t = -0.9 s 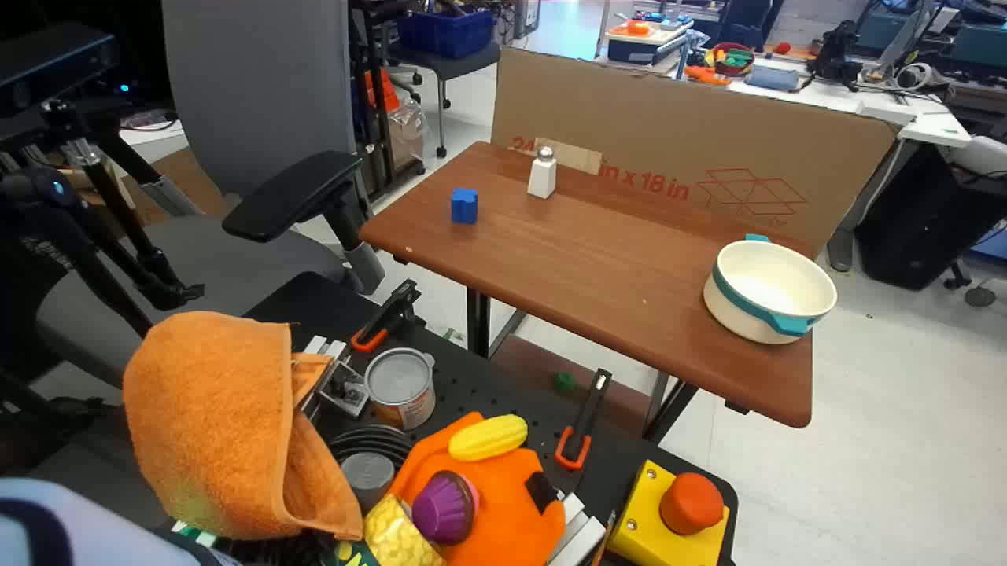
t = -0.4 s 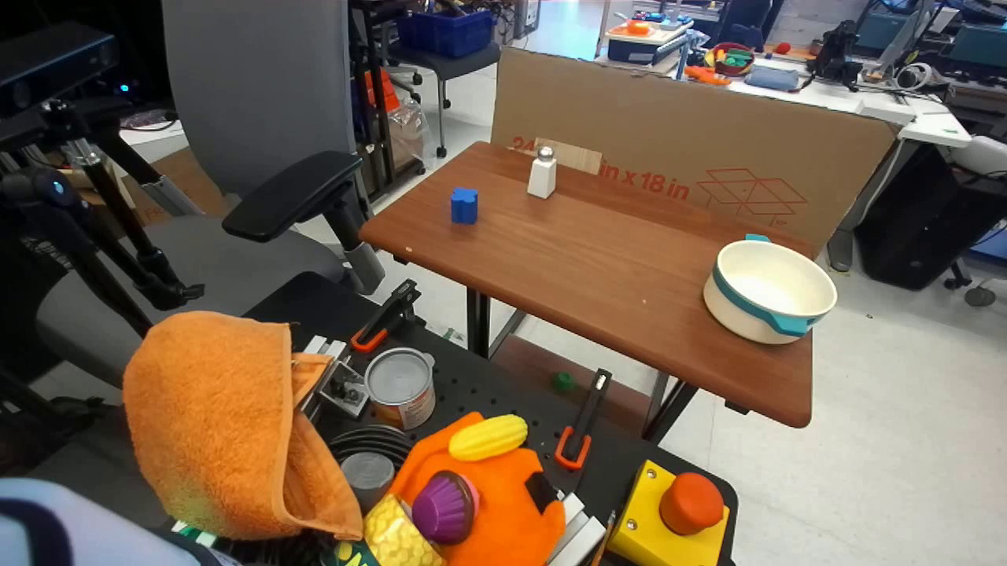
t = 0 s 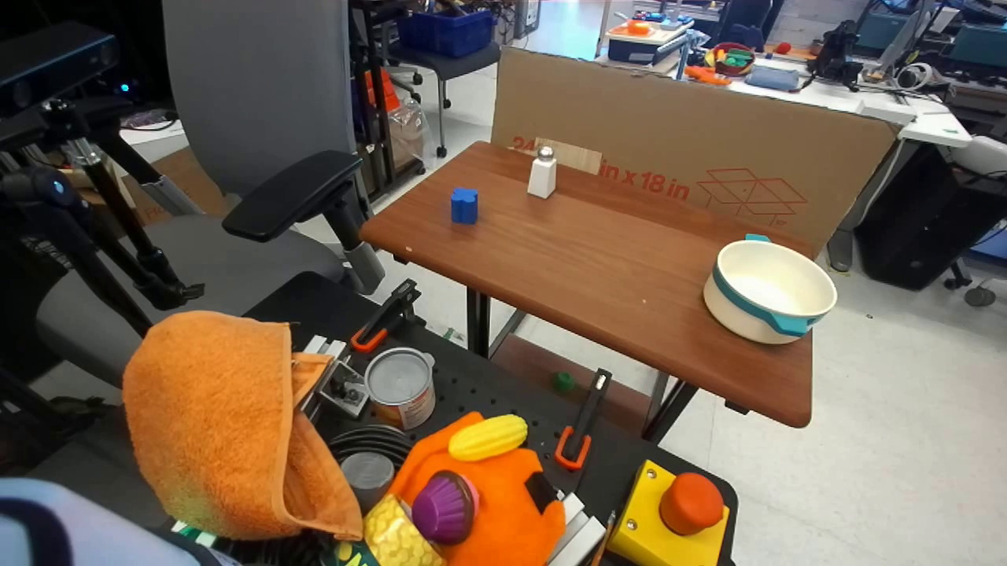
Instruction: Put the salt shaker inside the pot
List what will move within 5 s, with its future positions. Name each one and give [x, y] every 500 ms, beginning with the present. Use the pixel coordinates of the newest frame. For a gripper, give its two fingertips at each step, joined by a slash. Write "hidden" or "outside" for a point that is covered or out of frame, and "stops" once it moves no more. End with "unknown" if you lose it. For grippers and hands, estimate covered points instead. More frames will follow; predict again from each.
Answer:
white salt shaker: [543, 173] [543, 173] [543, 173] [543, 173] [543, 173] [543, 173] [549, 165] [595, 111] [684, 129] [752, 179] [772, 227]
gripper: outside [543, 33]/[470, 17] [549, 58]/[502, 34] [560, 98]/[521, 80] [565, 144]/[529, 130] [556, 173]/[528, 163] [551, 169]/[538, 164] [591, 116]/[578, 109] [682, 138]/[671, 125] [748, 183]/[742, 169] [762, 229]/[760, 217]

